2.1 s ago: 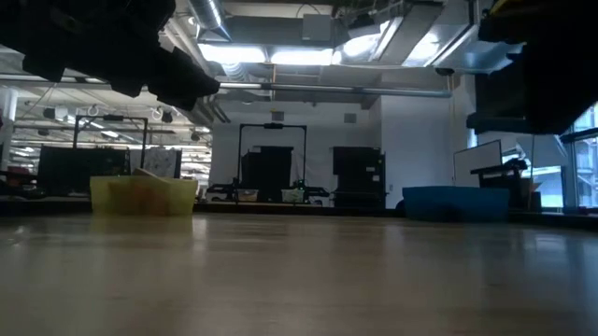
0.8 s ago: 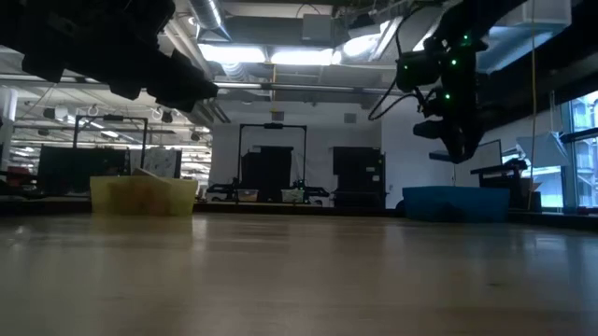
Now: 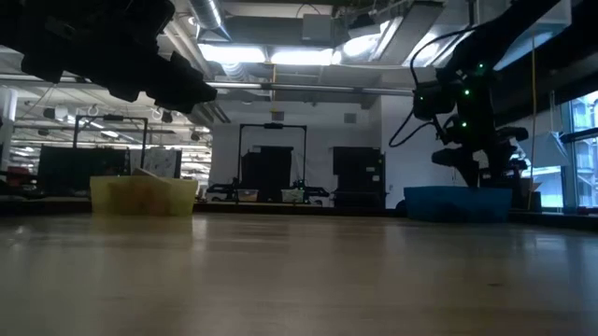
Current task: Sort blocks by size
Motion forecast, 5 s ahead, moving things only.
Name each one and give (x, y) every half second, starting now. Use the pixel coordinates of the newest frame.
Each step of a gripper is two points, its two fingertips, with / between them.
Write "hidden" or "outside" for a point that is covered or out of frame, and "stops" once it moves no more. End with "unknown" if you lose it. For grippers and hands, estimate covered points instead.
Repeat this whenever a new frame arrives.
robot's right gripper: (474, 189)/(495, 180) (473, 150)/(497, 143) (562, 137)/(583, 135) outside outside outside outside outside (591, 183)/outside (466, 159)/(472, 159) (451, 158)/(456, 155)

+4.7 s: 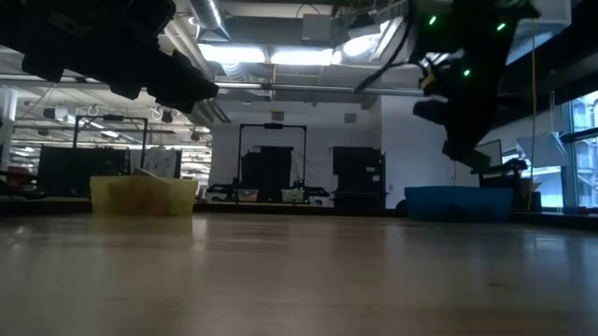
long dark block: (466, 155) (455, 162) (459, 182) hidden hidden hidden hidden hidden hidden hidden hidden
robot's right gripper: (454, 158)/(460, 156) (442, 160)/(447, 158) (449, 183)/(455, 180) (440, 181)/(459, 175) (439, 131)/(456, 132) (558, 126)/(574, 127) outside outside outside outside (584, 155)/(584, 154)

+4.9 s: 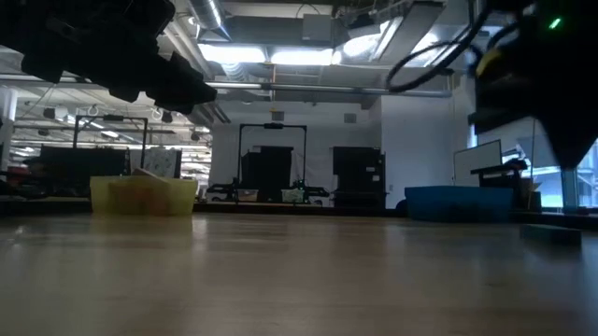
long green block: (550, 234) (552, 235) (554, 235) (550, 230) (519, 202) (487, 174) (462, 152) hidden hidden hidden hidden
robot's right gripper: (569, 172)/(570, 172) (552, 197)/(573, 193) (518, 233)/(577, 234) (534, 242)/(555, 242) (520, 223)/(538, 222) (475, 157)/(489, 157) (448, 156)/(458, 152) (438, 177)/(447, 174) (433, 189)/(451, 181) (444, 142)/(462, 131) (525, 109)/(545, 107)

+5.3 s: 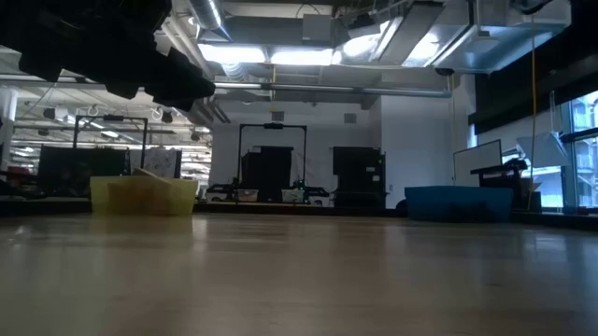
long yellow block: hidden hidden hidden hidden hidden hidden hidden hidden hidden (581, 156) (490, 144)
robot's right gripper: outside outside outside outside outside outside outside outside outside outside (495, 148)/(508, 146)

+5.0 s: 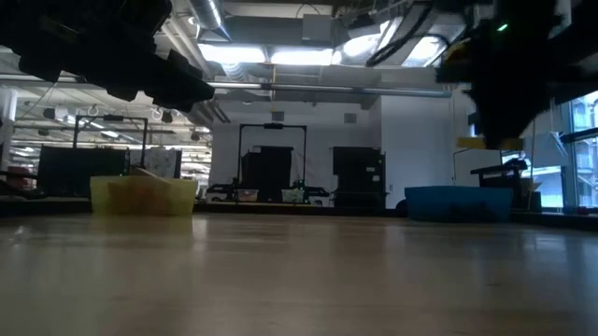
long yellow block: (490, 144) (463, 158) (436, 173) hidden hidden hidden hidden hidden hidden hidden hidden
robot's left gripper: (210, 92)/(190, 83) (210, 92)/(190, 83) (210, 92)/(190, 83) (210, 91)/(190, 83) (210, 91)/(190, 83) (210, 90)/(191, 82) (211, 89)/(191, 80) (208, 75)/(186, 64) (205, 72)/(183, 62) (215, 74)/(196, 64) (220, 80)/(206, 66)
robot's right gripper: (495, 148)/(508, 146) (457, 157)/(467, 153) (432, 173)/(441, 170) (426, 187)/(444, 179) (416, 155)/(436, 152) (462, 120)/(475, 134) outside outside outside outside outside

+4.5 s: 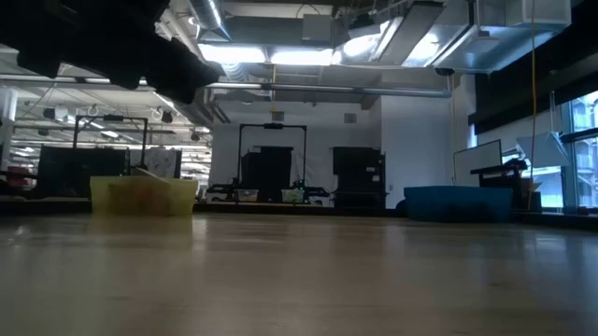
thick yellow block: hidden hidden (453, 123) (340, 115) (241, 121) (201, 129) (162, 132) hidden hidden hidden hidden
robot's left gripper: (215, 74)/(196, 64) (220, 80)/(206, 66) (201, 47)/(183, 25) (158, 33)/(140, 11) outside outside outside outside outside outside (177, 15)/outside
robot's right gripper: outside outside outside (339, 108)/(342, 110) (245, 117)/(249, 119) (206, 124)/(210, 125) (176, 132)/(179, 133) (169, 139)/(185, 145) (191, 107)/(212, 107) (251, 54)/(266, 54) (354, 20)/(364, 29)

